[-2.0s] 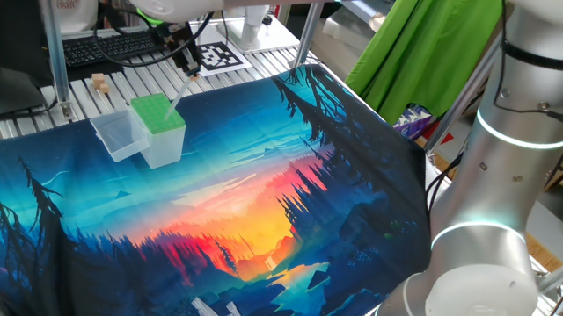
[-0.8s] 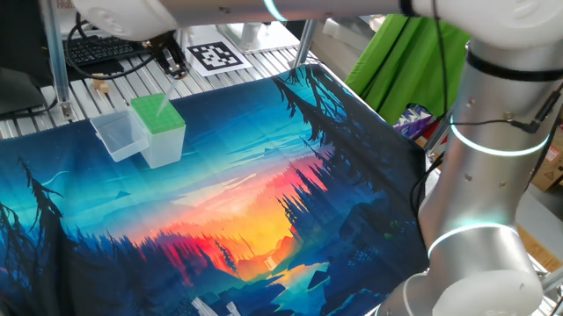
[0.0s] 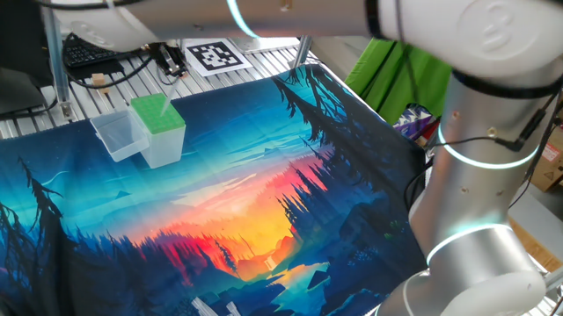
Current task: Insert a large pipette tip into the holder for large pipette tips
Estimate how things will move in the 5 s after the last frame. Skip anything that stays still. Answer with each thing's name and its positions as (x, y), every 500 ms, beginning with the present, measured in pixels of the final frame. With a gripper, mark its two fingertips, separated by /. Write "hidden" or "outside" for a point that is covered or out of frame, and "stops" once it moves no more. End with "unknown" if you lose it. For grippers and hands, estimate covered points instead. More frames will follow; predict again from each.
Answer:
gripper: (181, 69)/(182, 72) (179, 67)/(181, 71) (175, 65)/(177, 69) (181, 66)/(183, 69) (181, 66)/(183, 69) (183, 68)/(184, 71) (189, 69)/(191, 72) stops

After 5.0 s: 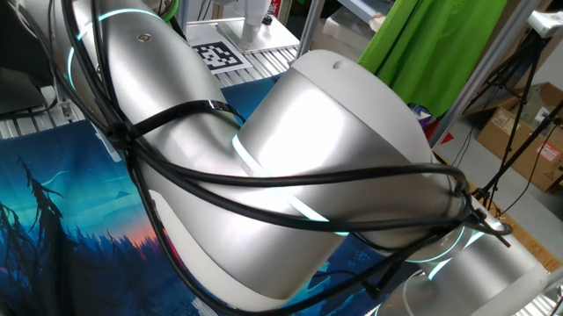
gripper: (191, 69)/(192, 73) (193, 68)/(194, 71) (193, 68)/(195, 72) (191, 71)/(193, 74) (188, 74)/(190, 78) (186, 77)/(188, 80) (186, 78)/(187, 81) (188, 76)/(189, 79) (188, 76)/(189, 79) (186, 79)/(188, 82) (185, 83)/(186, 87)

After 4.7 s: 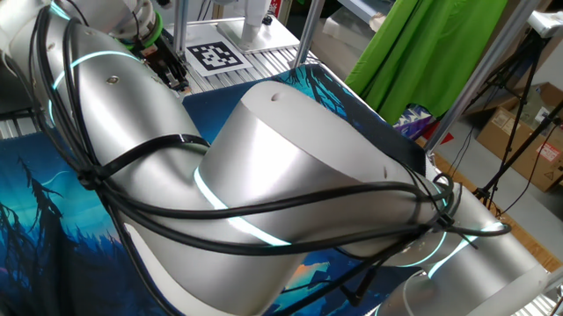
clear large pipette tip: (176, 109) (175, 112) (175, 115) (174, 119) (173, 122) hidden hidden hidden hidden hidden hidden
gripper: (185, 81)/(186, 84) (185, 86)/(187, 89) (186, 89)/(187, 93) (185, 89)/(187, 94) (183, 84)/(189, 99) stops

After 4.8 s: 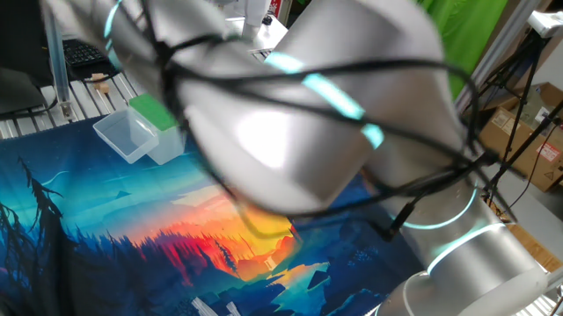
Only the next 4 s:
gripper: (184, 88)/(190, 100) (181, 93)/(189, 103) (176, 95)/(186, 104) (174, 95)/(186, 104) (171, 96)/(185, 104) (170, 96)/(184, 103) (166, 96)/(181, 103) stops

